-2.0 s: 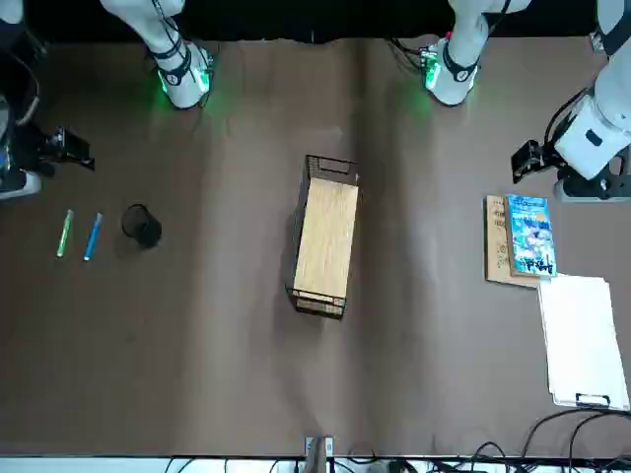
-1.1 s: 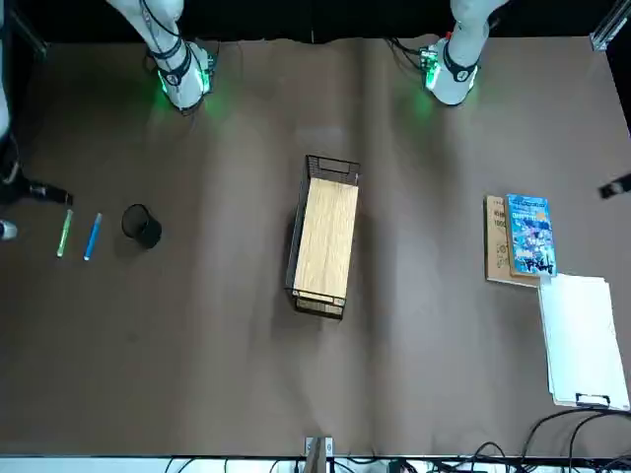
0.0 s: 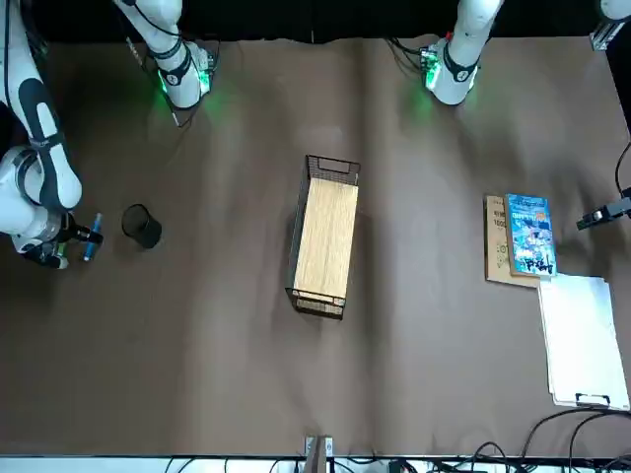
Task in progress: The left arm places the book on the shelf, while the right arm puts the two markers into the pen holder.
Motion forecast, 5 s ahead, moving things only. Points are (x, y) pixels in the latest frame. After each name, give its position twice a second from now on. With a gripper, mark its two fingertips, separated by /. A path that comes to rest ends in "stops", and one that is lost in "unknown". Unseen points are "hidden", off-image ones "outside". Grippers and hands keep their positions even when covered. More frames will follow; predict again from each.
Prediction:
blue illustrated book: (530, 235) (530, 235) (530, 235) (528, 235) (526, 235) (510, 232) (485, 226) (460, 220) (407, 230) (361, 240) (340, 245)
blue marker: (93, 236) (93, 237) (96, 237) (102, 228) (109, 219) (117, 218) (127, 222) (137, 227) stops
left gripper: (102, 242)/(103, 236) (100, 242)/(101, 236) (99, 241)/(100, 236) (104, 230)/(105, 225) (110, 219)/(111, 214) (113, 219)/(114, 212) (114, 227)/(114, 215) (115, 235)/(115, 219) (88, 233)/(89, 218) (57, 236)/(58, 231) (56, 247)/(57, 241)
right gripper: (578, 224)/(580, 229) (562, 227)/(563, 233) (555, 236)/(556, 240) (549, 239)/(550, 242) (542, 241)/(545, 243) (524, 240)/(527, 243) (500, 239)/(503, 241) (475, 237)/(478, 240) (423, 246)/(426, 248) (376, 251)/(379, 254) (355, 253)/(358, 255)

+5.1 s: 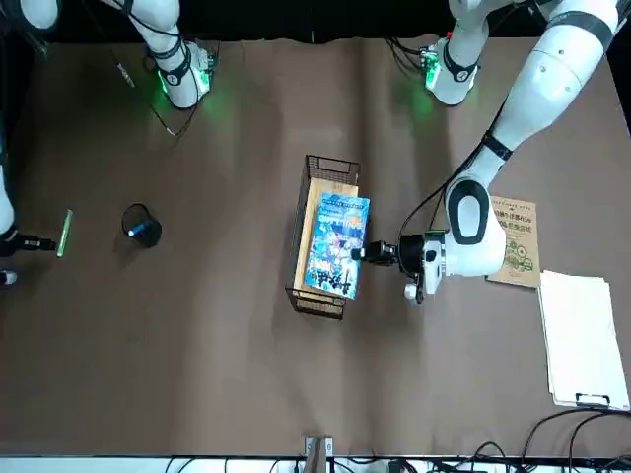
green marker: (65, 233) (65, 233) (64, 233) (75, 226) (93, 220) (111, 214) (118, 217) (124, 221) (137, 218) stops
left gripper: (56, 248)/(57, 242) (66, 241)/(67, 235) (68, 237)/(69, 232) (79, 228)/(79, 223) (93, 222)/(96, 216) (108, 218)/(113, 209) (111, 225)/(119, 210) (110, 231)/(116, 211) (106, 228)/(103, 213) (92, 216)/(93, 205) (90, 197)/(93, 188)
right gripper: (352, 253)/(355, 255) (352, 253)/(355, 255) (353, 251)/(356, 253) (352, 249)/(356, 252) (353, 249)/(357, 252) (357, 250)/(361, 253) (381, 255)/(383, 257) (424, 258)/(426, 260) (467, 262)/(469, 264) (511, 224)/(513, 230) (523, 205)/(525, 211)

